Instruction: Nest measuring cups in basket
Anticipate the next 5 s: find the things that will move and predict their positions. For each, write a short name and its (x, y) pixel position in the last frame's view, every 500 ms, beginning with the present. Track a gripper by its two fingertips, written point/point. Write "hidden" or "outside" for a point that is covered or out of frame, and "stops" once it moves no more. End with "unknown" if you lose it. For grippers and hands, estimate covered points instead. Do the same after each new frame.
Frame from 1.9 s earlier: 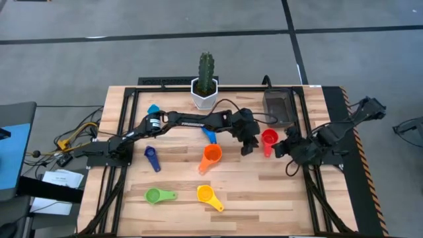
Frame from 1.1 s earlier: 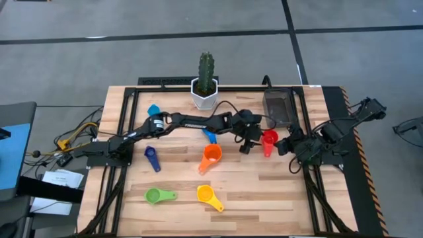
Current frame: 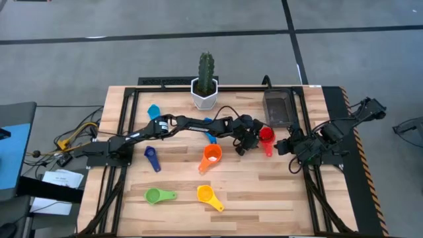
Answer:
red measuring cup: (267, 139) (265, 138) (260, 137) (259, 139) (255, 144) (255, 146) (254, 137) (248, 125) (239, 126) (239, 126) (234, 129)
robot's left gripper: (264, 140)/(260, 147) (262, 141)/(262, 141) (255, 140)/(255, 140) (254, 142)/(253, 142) (250, 149)/(250, 149) (250, 149)/(250, 149) (248, 138)/(247, 142) (229, 105)/(234, 115) (232, 111)/(234, 116) (231, 108)/(234, 114) (235, 113)/(235, 113)
robot's right gripper: (273, 146)/(274, 146) (273, 146)/(274, 146) (273, 141)/(274, 141) (264, 148)/(268, 145) (262, 151)/(264, 149) (257, 156)/(259, 154) (254, 149)/(254, 149) (244, 137)/(244, 137) (238, 140)/(238, 140) stops

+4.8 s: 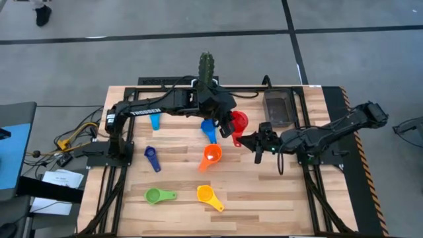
red measuring cup: (238, 126) (228, 135) (219, 145) (212, 153) (210, 158) stops
robot's left gripper: (234, 113)/(236, 117) (234, 112)/(234, 113) (215, 132)/(215, 132) (214, 144)/(214, 144) (212, 148)/(212, 148) (211, 142)/(213, 147) (216, 130)/(218, 135) (215, 125)/(218, 130) (209, 138)/(213, 143) (200, 142)/(204, 146) (197, 123)/(203, 125)
robot's right gripper: (236, 139)/(236, 139) (236, 138)/(236, 138) (242, 149)/(244, 144) (249, 149)/(252, 145) (250, 149)/(253, 145) (250, 150)/(253, 146) (251, 149)/(255, 146) (253, 154)/(257, 151) (256, 162)/(259, 157) (260, 167)/(263, 162) (257, 159)/(261, 155)

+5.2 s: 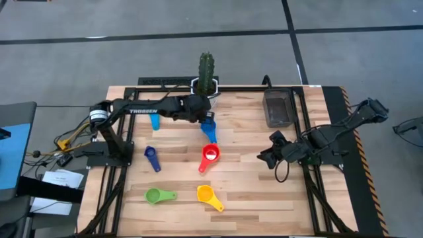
blue measuring cup: (210, 129) (210, 129) (209, 129) (208, 129) (208, 127) (208, 123) (209, 129) (213, 147) (209, 153) stops
robot's left gripper: (199, 117)/(204, 118) (202, 119)/(207, 120) (202, 125)/(205, 126) (203, 122)/(203, 122) (205, 119)/(205, 119) (206, 110)/(206, 110) (211, 121)/(211, 121) (214, 137)/(214, 137) (209, 143)/(209, 143) (208, 145)/(209, 146) (202, 144)/(205, 147)
robot's right gripper: (257, 157)/(260, 154) (255, 152)/(259, 149) (255, 152)/(259, 149) (256, 152)/(259, 149) (256, 151)/(259, 149) (256, 151)/(259, 149) (256, 149)/(259, 147) stops

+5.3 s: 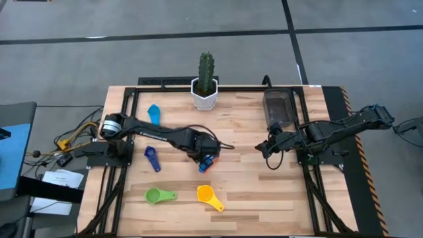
yellow measuring cup: (209, 197) (209, 197) (209, 197) (209, 197) (209, 197) (216, 182) (217, 178) stops
robot's left gripper: (197, 152)/(200, 155) (200, 159)/(203, 161) (194, 179)/(198, 181) (191, 183)/(199, 188) (196, 194)/(204, 199) (198, 195)/(206, 199) (199, 193)/(207, 199) (202, 188)/(209, 193) (203, 184)/(211, 190) (205, 172)/(211, 176) (210, 169)/(218, 172)
robot's right gripper: (254, 148)/(258, 146) (254, 150)/(257, 147) (253, 151)/(256, 149) (238, 167)/(241, 166) (234, 181)/(236, 179) (236, 182)/(239, 180) (237, 184)/(240, 182) (238, 185)/(240, 183) (240, 188)/(242, 186) (241, 185)/(244, 183) (245, 178)/(247, 176)

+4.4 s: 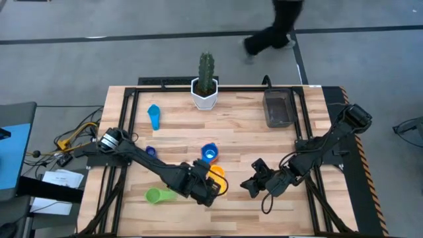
yellow measuring cup: (217, 178) (217, 179) (217, 179) (217, 179) (218, 179) (218, 182) (216, 186) (212, 190) (208, 182) (205, 163) (205, 150)
robot's left gripper: (205, 174)/(212, 179) (211, 170)/(218, 173) (209, 173)/(217, 175) (207, 177)/(215, 179) (206, 178)/(214, 180) (207, 180)/(215, 182) (208, 180)/(213, 181) (208, 183)/(208, 184) (207, 175)/(207, 175) (204, 150)/(205, 151) (207, 139)/(207, 140)
robot's right gripper: (240, 186)/(242, 184) (245, 179)/(247, 178) (243, 176)/(246, 174) (236, 177)/(238, 175) (231, 174)/(234, 172) (230, 173)/(232, 172) (231, 177)/(233, 175) (232, 176)/(234, 174) (238, 164)/(239, 162) (238, 161)/(239, 160) (236, 150)/(237, 149)

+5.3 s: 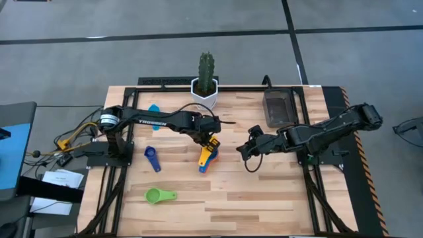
robot's left gripper: (207, 141)/(207, 141) (205, 145)/(206, 145) (206, 146)/(208, 148) (206, 143)/(210, 146) (194, 133)/(198, 136) (173, 153)/(178, 154) (149, 184)/(154, 187) (146, 187)/(149, 191) (149, 187)/(150, 190) stops
robot's right gripper: (236, 149)/(237, 149) (236, 149)/(237, 148) (236, 150)/(238, 149) (237, 150)/(238, 150) (237, 151)/(238, 151) (238, 155)/(239, 155) (238, 159)/(239, 158) (235, 158)/(236, 157) (233, 159)/(234, 159) (219, 169)/(220, 169) (219, 170)/(220, 169)

